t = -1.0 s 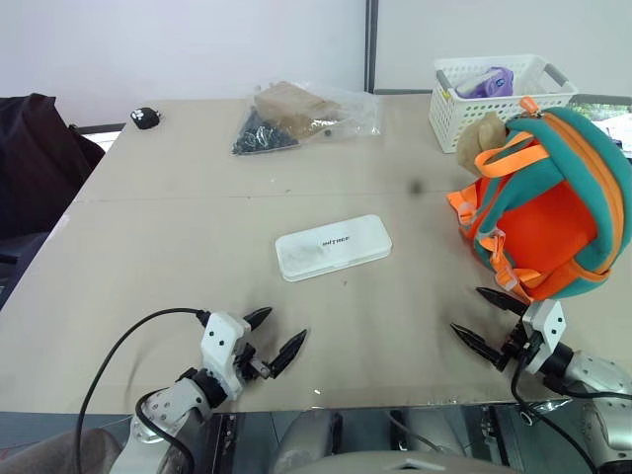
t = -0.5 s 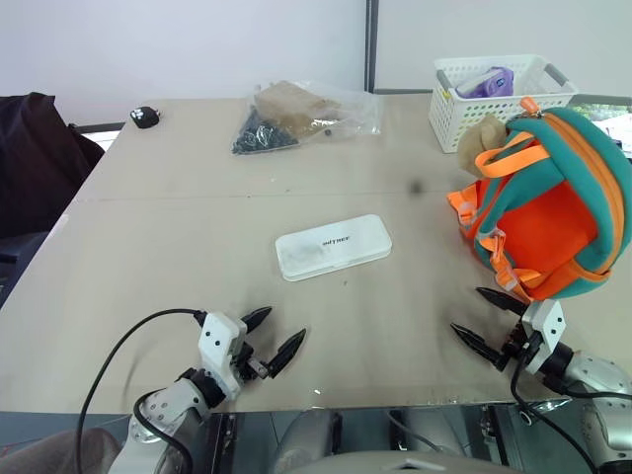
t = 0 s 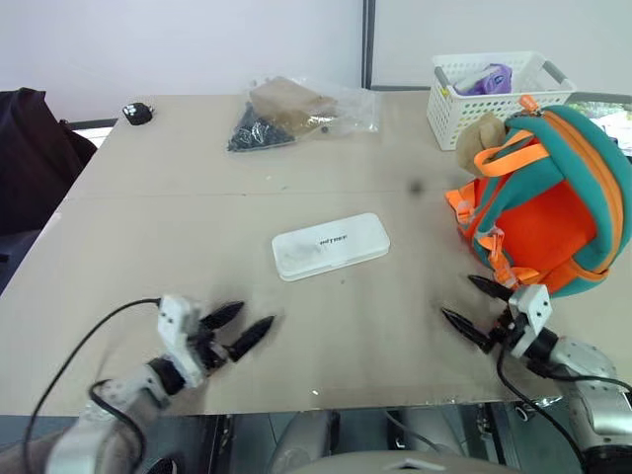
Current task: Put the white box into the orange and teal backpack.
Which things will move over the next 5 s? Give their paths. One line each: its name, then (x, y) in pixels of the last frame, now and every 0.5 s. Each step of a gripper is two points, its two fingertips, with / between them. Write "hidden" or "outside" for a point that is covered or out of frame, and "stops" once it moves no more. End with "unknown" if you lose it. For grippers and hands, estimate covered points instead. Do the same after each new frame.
white flat box: (333, 247) (333, 247) (337, 245) (321, 250) (317, 247) (305, 231) (294, 223) (278, 219) (253, 179) (304, 182) hidden
orange and teal backpack: (548, 202) (550, 197) (542, 195) (542, 195) (540, 194) (540, 191) (543, 185) (517, 180) (426, 189) (436, 180) (440, 179)
beige plush zipper charm: (482, 143) (489, 130) (479, 128) (482, 131) (480, 131) (480, 127) (487, 119) (466, 128) (370, 205) (371, 191) (365, 182)
left gripper: (245, 302)/(275, 316) (260, 259)/(251, 271) (298, 241)/(287, 261) (309, 241)/(296, 252) (307, 251)/(297, 257) (297, 238)/(289, 245) (288, 231)/(281, 239) (273, 229)/(266, 237) (245, 198)/(240, 203) (318, 191)/(312, 186) (400, 137)/(399, 145)
right gripper: (440, 308)/(467, 276) (422, 221)/(427, 216) (396, 221)/(400, 216) (374, 227)/(378, 222) (398, 224)/(415, 217) (442, 184)/(478, 184) (468, 125)/(498, 139) (467, 134)/(481, 142) (397, 209)/(409, 207) (402, 190)/(411, 192) (399, 184)/(408, 187)

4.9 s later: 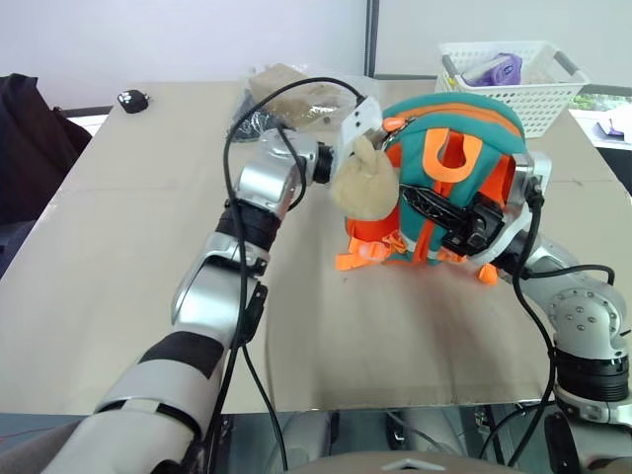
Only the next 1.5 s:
left gripper: (420, 151)/(415, 156) (322, 82)/(338, 102) (368, 159)/(365, 157) (382, 184)/(374, 179)

